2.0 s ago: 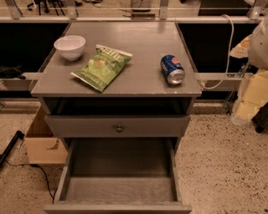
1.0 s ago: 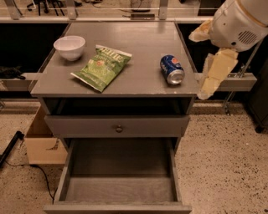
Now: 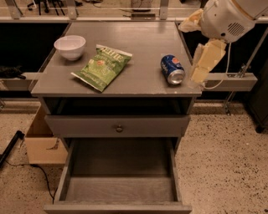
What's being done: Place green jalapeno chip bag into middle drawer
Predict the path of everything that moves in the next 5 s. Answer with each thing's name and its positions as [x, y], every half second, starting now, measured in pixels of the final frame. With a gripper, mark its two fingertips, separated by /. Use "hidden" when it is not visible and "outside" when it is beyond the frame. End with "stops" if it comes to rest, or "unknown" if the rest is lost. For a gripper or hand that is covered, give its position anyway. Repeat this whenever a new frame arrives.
robot gripper with yellow fingers: [192, 85]/[180, 28] [174, 78]/[166, 25] [158, 77]/[157, 24] [148, 78]/[154, 24] [148, 78]/[155, 24] [141, 76]/[150, 27] [121, 70]/[131, 27] [127, 70]/[138, 27] [130, 66]/[140, 22] [131, 61]/[138, 16] [128, 58]/[133, 14]

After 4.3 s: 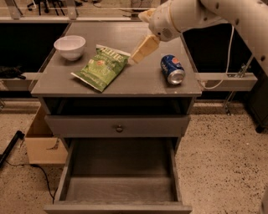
robot gripper with yellow fingers: [131, 62]/[139, 16] [129, 59]/[135, 15] [126, 55]/[130, 13] [117, 60]/[120, 19] [108, 65]/[110, 25] [109, 65]/[108, 27] [109, 66]/[107, 29] [109, 67]/[105, 32] [108, 71]/[105, 38] [107, 73]/[103, 45] [103, 68]/[100, 55]

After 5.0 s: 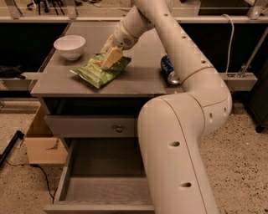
green jalapeno chip bag: [102, 69] [102, 66] [102, 65] [107, 64] [122, 62] [137, 60] [146, 68] [150, 77] [149, 83] [145, 92] [134, 104]
robot gripper with yellow fingers: [103, 68]/[100, 55] [104, 63]/[102, 56] [104, 61]/[102, 56] [109, 59]/[108, 54] [124, 56]/[124, 51] [139, 52]/[140, 47] [148, 59]/[150, 54] [153, 68]/[154, 63] [151, 74]/[153, 68] [147, 82]/[149, 77] [137, 94]/[138, 89]

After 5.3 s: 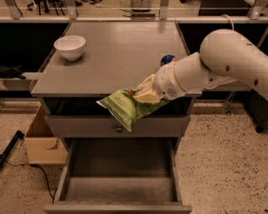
green jalapeno chip bag: [131, 107] [148, 121] [160, 126] [154, 130] [147, 139] [142, 145] [137, 152] [136, 153] [130, 156] [126, 164] [124, 166]
robot gripper with yellow fingers: [134, 97]/[135, 92] [153, 111]/[154, 105] [164, 116]/[165, 110] [159, 120]/[160, 115] [152, 129]/[154, 124] [149, 136]/[150, 131] [145, 143]/[146, 138] [143, 144]/[144, 139] [136, 148]/[137, 144] [132, 157]/[133, 152] [129, 158]/[131, 155]

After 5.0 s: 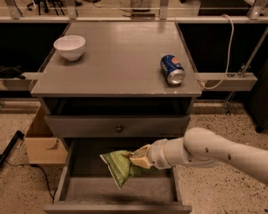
green jalapeno chip bag: [124, 166] [126, 167] [126, 168] [126, 171] [126, 173] [124, 176] stops
robot gripper with yellow fingers: [129, 158]/[131, 155] [130, 159]/[131, 156] [128, 161]/[129, 157] [127, 163]/[129, 160] [127, 166]/[128, 162] [125, 169]/[126, 165] [123, 169]/[124, 166] stops

